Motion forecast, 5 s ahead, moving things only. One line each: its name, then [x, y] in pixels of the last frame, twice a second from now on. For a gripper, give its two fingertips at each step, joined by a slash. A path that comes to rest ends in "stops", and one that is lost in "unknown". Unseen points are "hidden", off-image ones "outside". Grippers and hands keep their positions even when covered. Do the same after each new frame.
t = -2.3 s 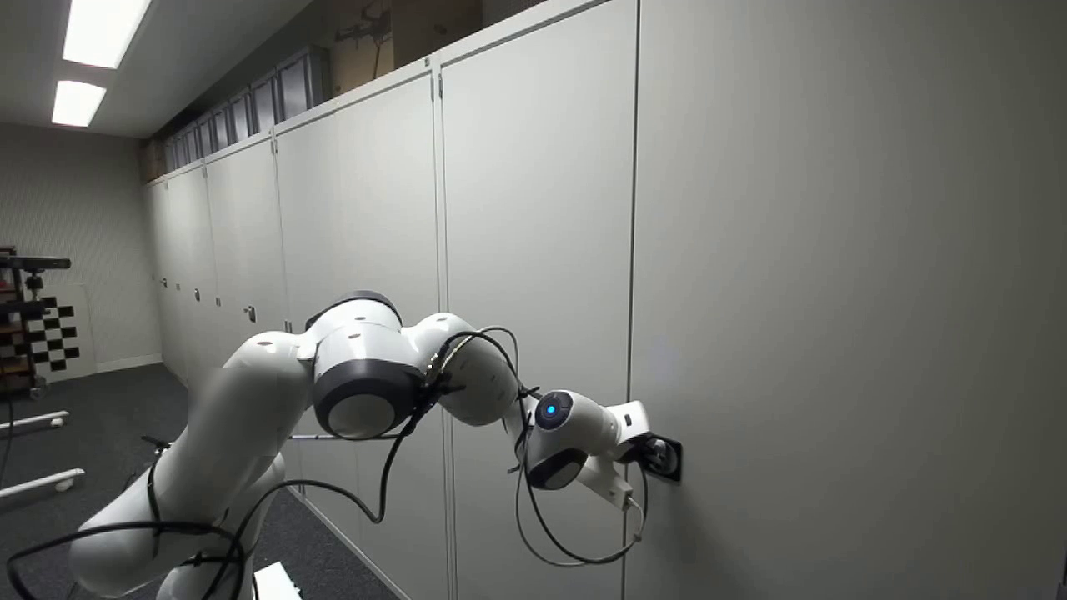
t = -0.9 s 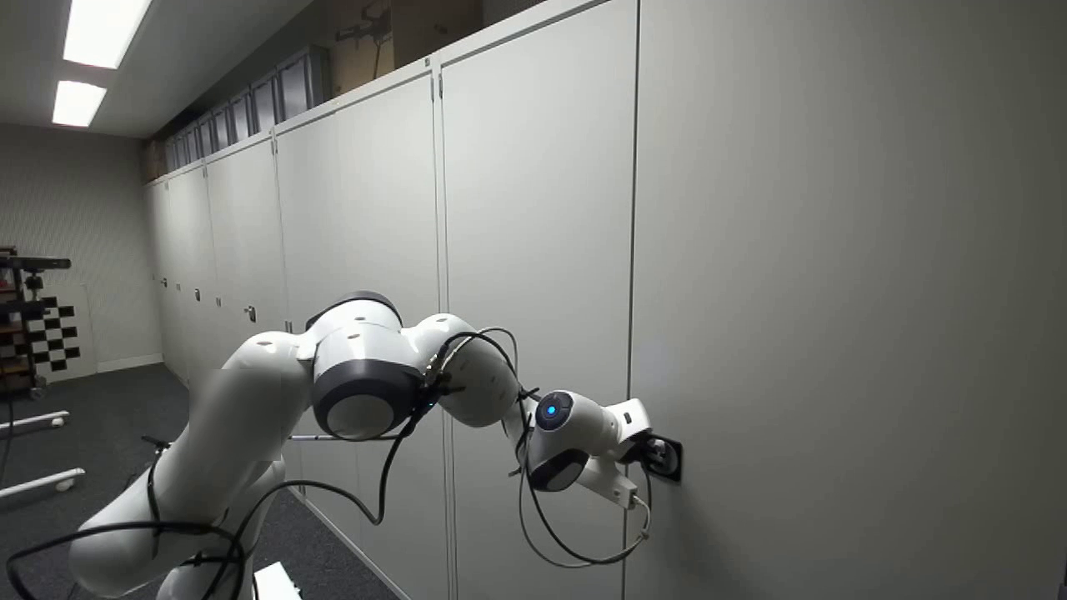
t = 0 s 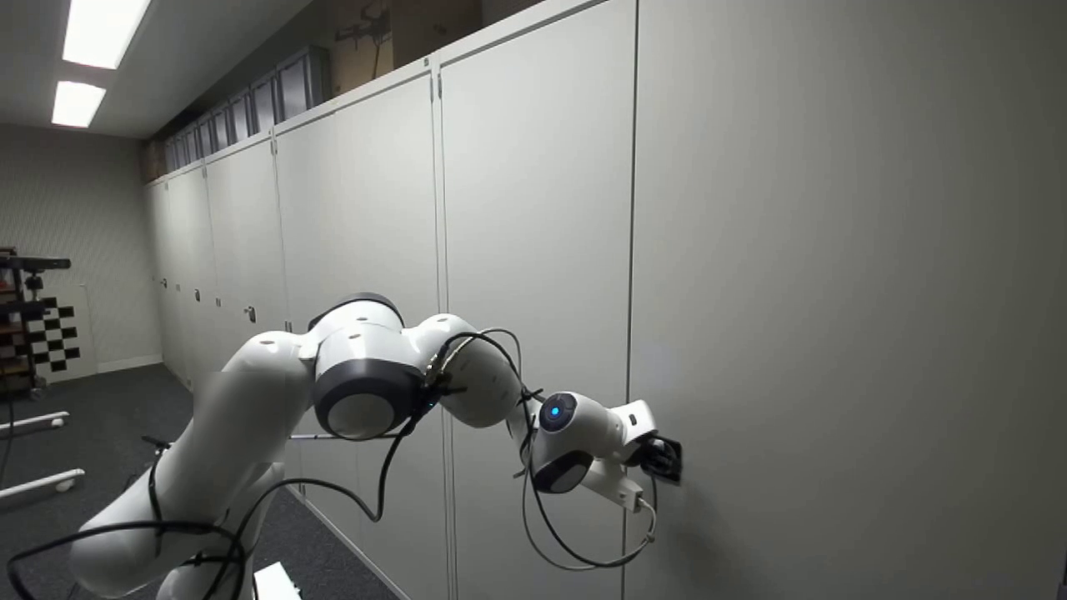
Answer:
gripper: [680, 468]/[655, 459] [687, 476]/[652, 460] [686, 494]/[653, 474] [662, 487]/[630, 467] [625, 467]/[598, 445] [599, 467]/[575, 447] [566, 455]/[544, 436] [529, 434]/[507, 417] [501, 421]/[479, 406] [491, 421]/[470, 406] [491, 421]/[470, 406]

